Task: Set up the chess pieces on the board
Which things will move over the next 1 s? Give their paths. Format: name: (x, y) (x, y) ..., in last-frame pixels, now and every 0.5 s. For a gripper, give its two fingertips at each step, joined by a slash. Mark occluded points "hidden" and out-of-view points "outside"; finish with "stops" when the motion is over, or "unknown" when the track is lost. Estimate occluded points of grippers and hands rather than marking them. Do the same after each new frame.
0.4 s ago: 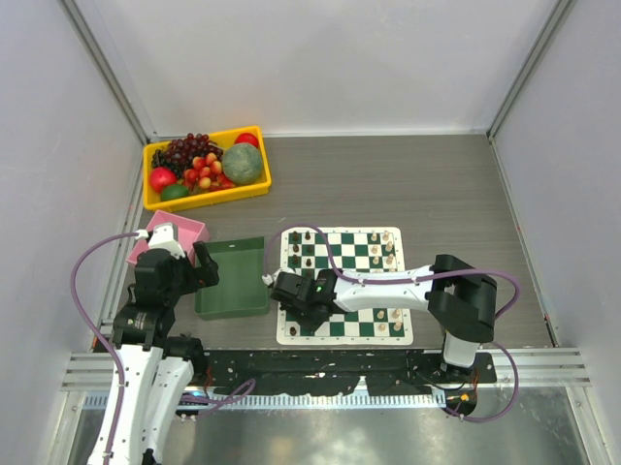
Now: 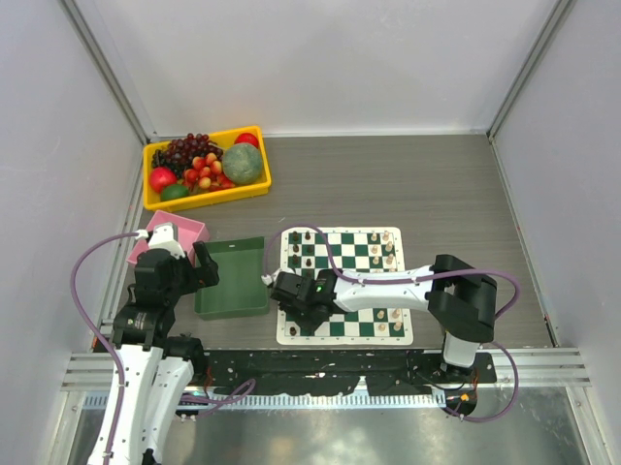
robot's right gripper: (305, 330)/(310, 324) (305, 325)/(316, 315) (366, 239)/(401, 236)

